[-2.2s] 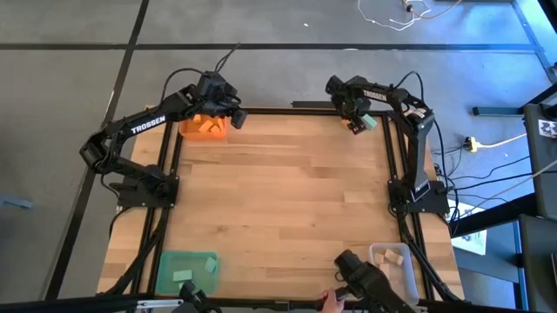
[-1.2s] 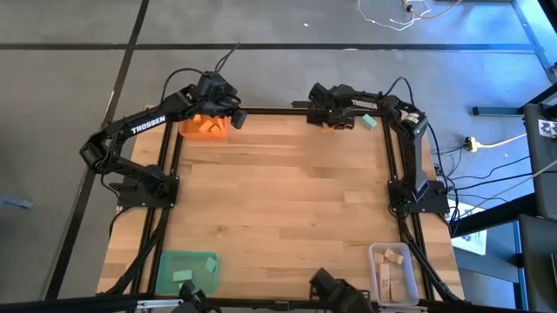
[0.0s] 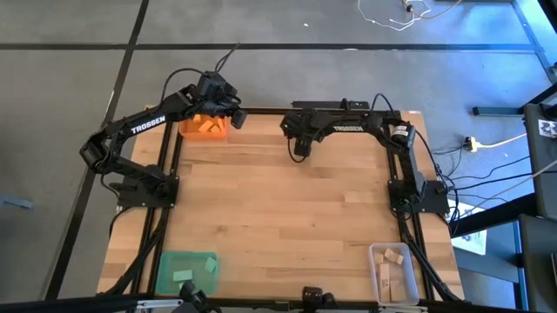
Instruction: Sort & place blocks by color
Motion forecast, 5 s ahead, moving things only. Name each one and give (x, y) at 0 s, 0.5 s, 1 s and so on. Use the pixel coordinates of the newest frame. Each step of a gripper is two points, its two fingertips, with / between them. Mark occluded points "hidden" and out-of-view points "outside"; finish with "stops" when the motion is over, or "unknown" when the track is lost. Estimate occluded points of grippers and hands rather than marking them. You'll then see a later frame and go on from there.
orange block: hidden (303, 133) (303, 133) (303, 133) (303, 133) (303, 133) (303, 133) (302, 134) (304, 135) (297, 142) (289, 139)
robot's right gripper: (302, 137)/(304, 125) (293, 130)/(300, 119) (279, 116)/(289, 109) (272, 126)/(281, 120) (277, 135)/(288, 132) (292, 126)/(304, 128) (297, 128)/(308, 130) (297, 133)/(308, 135) (302, 135)/(309, 136) (299, 141)/(304, 139) (285, 139)/(288, 136)

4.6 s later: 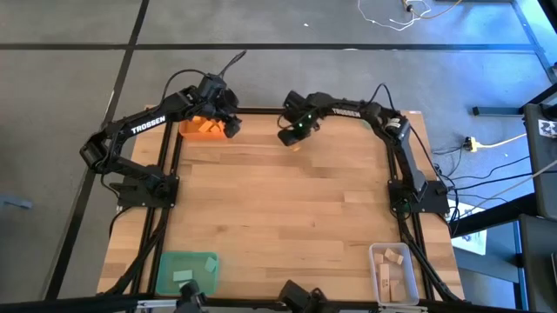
orange block: (295, 144) (287, 137) (280, 132) (274, 134) (271, 135) (271, 136) (267, 131) (251, 118) (233, 122) (214, 126) (205, 128)
robot's left gripper: (236, 111)/(242, 120) (246, 109)/(246, 122) (265, 118)/(262, 131) (271, 121)/(266, 134) (274, 127)/(269, 139) (275, 135)/(273, 139) (272, 134)/(271, 136) (247, 110)/(247, 113) (206, 118)/(208, 119) stops
robot's right gripper: (292, 144)/(297, 142) (281, 136)/(283, 133) (275, 132)/(276, 129) (270, 134)/(270, 132) (269, 135)/(268, 133) (269, 137)/(268, 134) (269, 132)/(269, 129) (283, 105)/(286, 100) (293, 92)/(298, 84) (294, 94)/(299, 86) (306, 93)/(313, 85)

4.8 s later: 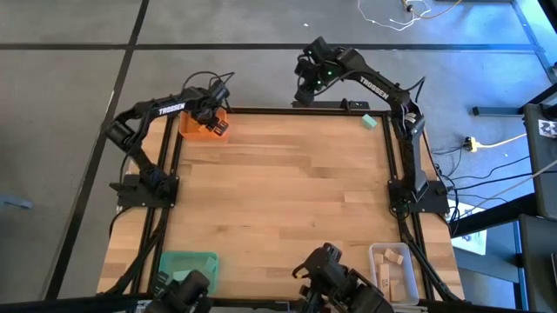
green block: (369, 122) (369, 122) (369, 122) (369, 122) (369, 122) (368, 121) (361, 122) (350, 124) (332, 134) (323, 132) (321, 133)
robot's left gripper: (204, 120)/(210, 124) (196, 112)/(202, 117) (193, 108)/(199, 113) (198, 104)/(205, 108) stops
robot's right gripper: (296, 96)/(301, 88) (311, 92)/(318, 84) (322, 96)/(330, 90) (351, 109)/(361, 109) (357, 115)/(368, 117) (357, 117)/(367, 120) (352, 118)/(362, 120) (340, 126)/(349, 124) (325, 141)/(331, 136) (315, 134)/(319, 127) (318, 135)/(317, 126)

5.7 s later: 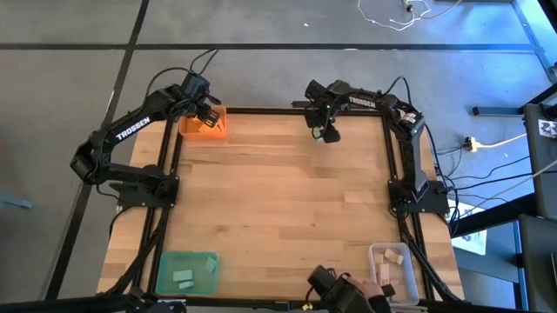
green block: (319, 134) (318, 137) (308, 138) (287, 141) (270, 147) stops
robot's left gripper: (199, 104)/(205, 109) (204, 108)/(209, 112) (223, 129)/(224, 135) (218, 143)/(217, 149) (232, 137)/(229, 145) (238, 125)/(236, 133) (243, 128)/(240, 135) (243, 128)/(240, 136) (243, 127)/(240, 135) (239, 121)/(236, 128) (241, 120)/(236, 130)
robot's right gripper: (321, 136)/(318, 128) (321, 141)/(318, 133) (312, 141)/(311, 136) (287, 147)/(285, 141) (267, 154)/(265, 147) stops

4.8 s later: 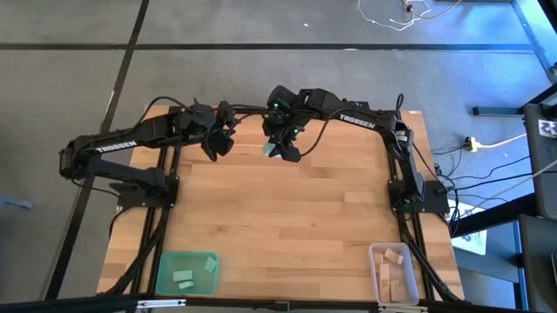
green block: (272, 150) (272, 150) (272, 150) (272, 151) (272, 152) (272, 152) (271, 152) (266, 150) (261, 147) (228, 168) (207, 218)
robot's left gripper: (240, 121)/(236, 130) (241, 119)/(236, 131) (241, 119)/(237, 132) (253, 142)/(247, 155) (265, 144)/(258, 156) (273, 148)/(266, 158) (274, 148)/(270, 154) (273, 148)/(270, 154) (264, 142)/(261, 148) (231, 160)/(229, 167) (207, 210)/(206, 217)
robot's right gripper: (270, 156)/(268, 150) (270, 156)/(268, 150) (270, 156)/(268, 150) (270, 156)/(268, 150) (269, 159)/(267, 153) (268, 159)/(265, 153) (268, 159)/(265, 153) (268, 159)/(265, 151) (286, 147)/(285, 133) (302, 124)/(305, 108) (319, 142)/(313, 128)

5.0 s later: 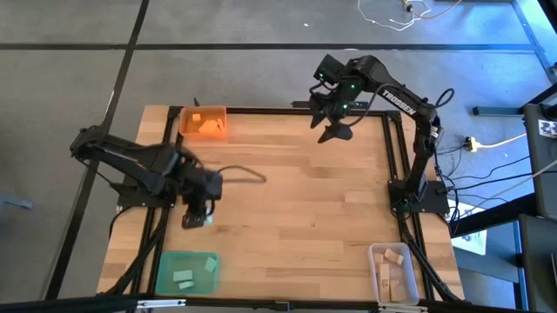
green block: (207, 218) hidden hidden hidden (182, 265) stops
robot's left gripper: (207, 210)/(206, 217) (181, 248)/(182, 255) (185, 262)/(186, 270) (185, 260)/(185, 272) (190, 239)/(192, 251) (200, 178)/(201, 192) (186, 150)/(184, 165) (177, 136)/(175, 150) (174, 141)/(170, 154) (171, 163)/(163, 177) (183, 180)/(175, 193)
robot's right gripper: (319, 142)/(313, 128) (317, 157)/(307, 143) (317, 161)/(306, 147) (317, 161)/(306, 147) (319, 160)/(307, 146) (343, 160)/(326, 144) (351, 149)/(344, 128) (368, 156)/(365, 137) (373, 159)/(372, 139) (358, 164)/(355, 144) (351, 171)/(348, 152)

